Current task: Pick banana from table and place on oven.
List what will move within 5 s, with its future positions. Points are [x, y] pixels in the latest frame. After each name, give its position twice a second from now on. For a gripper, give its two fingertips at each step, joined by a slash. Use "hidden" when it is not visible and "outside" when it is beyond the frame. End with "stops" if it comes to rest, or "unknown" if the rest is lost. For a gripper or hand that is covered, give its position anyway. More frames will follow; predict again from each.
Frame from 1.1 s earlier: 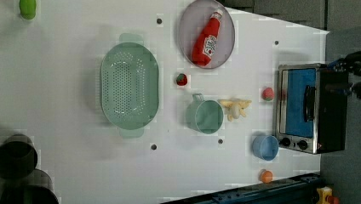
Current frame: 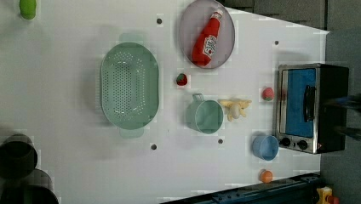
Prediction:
peeled toy banana: [235, 108] [235, 108] [235, 108] [236, 109] [241, 108] [259, 106] [315, 102] [354, 97] [358, 105] [353, 112] [345, 112]
black robot gripper: [324, 102]/[334, 129] [257, 107]/[270, 127] [243, 102]/[256, 121] [233, 103]/[242, 117] [235, 104]/[243, 114] [253, 102]/[263, 110] [310, 96]/[322, 107] [351, 90]/[359, 102] [354, 97]/[359, 109] [348, 107]/[358, 118] [346, 105]/[357, 122]

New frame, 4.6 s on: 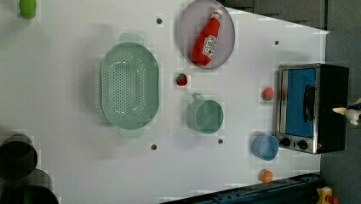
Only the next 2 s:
peeled toy banana: [351, 113] [343, 111] [336, 110] stops
black robot gripper: [346, 108]/[356, 119] [345, 104]/[358, 123] [345, 100]/[359, 126] outside outside

